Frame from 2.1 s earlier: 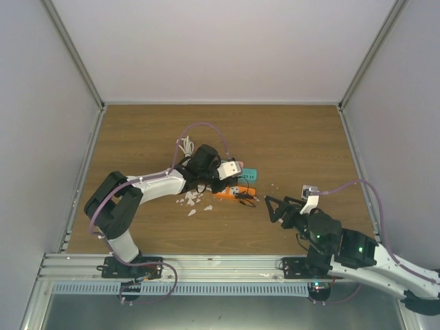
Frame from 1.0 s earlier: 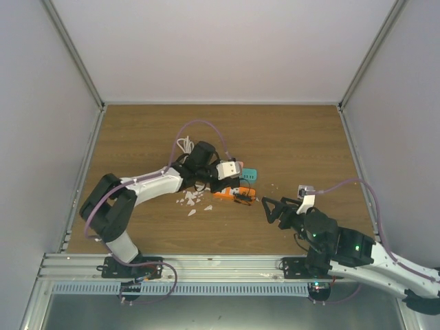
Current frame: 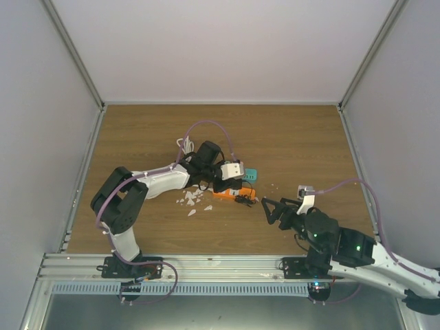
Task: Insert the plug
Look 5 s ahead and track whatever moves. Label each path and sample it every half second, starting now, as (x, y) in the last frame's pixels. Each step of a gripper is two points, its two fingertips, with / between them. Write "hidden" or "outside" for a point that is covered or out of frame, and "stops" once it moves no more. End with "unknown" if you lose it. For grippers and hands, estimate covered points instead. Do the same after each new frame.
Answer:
robot's right gripper: (263, 200)/(281, 200) (261, 201)/(280, 201) (264, 204)/(280, 203) (261, 206)/(278, 205) (250, 213)/(269, 210) (240, 216)/(248, 214) (241, 203)/(241, 203) (245, 197)/(245, 197) (247, 188)/(247, 188) (263, 179)/(265, 179) (264, 180)/(266, 180)

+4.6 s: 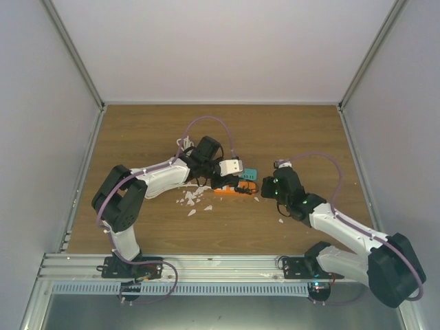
robot's left gripper: (236, 177)/(237, 183) (239, 179)/(240, 185) (240, 175)/(241, 181) (237, 174)/(238, 180) (237, 175)/(238, 180) (237, 175)/(238, 181) (237, 175)/(238, 181) (236, 176)/(237, 182) (236, 176)/(237, 181) (227, 160)/(235, 182) (212, 143)/(232, 161)
robot's right gripper: (264, 180)/(266, 180) (264, 180)/(266, 180) (262, 181)/(264, 181) (262, 181)/(263, 181) (238, 193)/(253, 190) (240, 192)/(254, 189) (246, 190)/(250, 189) (251, 188)/(253, 187) stops

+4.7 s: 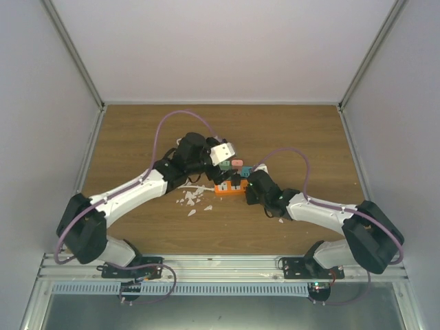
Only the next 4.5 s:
robot's left gripper: (224, 146)/(236, 170) (199, 142)/(221, 157) (224, 160)/(224, 160) (236, 176)/(236, 176) (241, 176)/(241, 176) (240, 166)/(240, 166) (239, 174)/(239, 174) (230, 164)/(252, 175) (195, 150)/(219, 161) (188, 156)/(210, 165)
robot's right gripper: (249, 187)/(255, 186) (244, 185)/(263, 182) (254, 178)/(279, 178) (257, 179)/(282, 180) (256, 180)/(282, 180) (256, 180)/(281, 180) (255, 181)/(280, 181) (254, 181)/(279, 181) (249, 183)/(274, 182) (252, 178)/(276, 177)

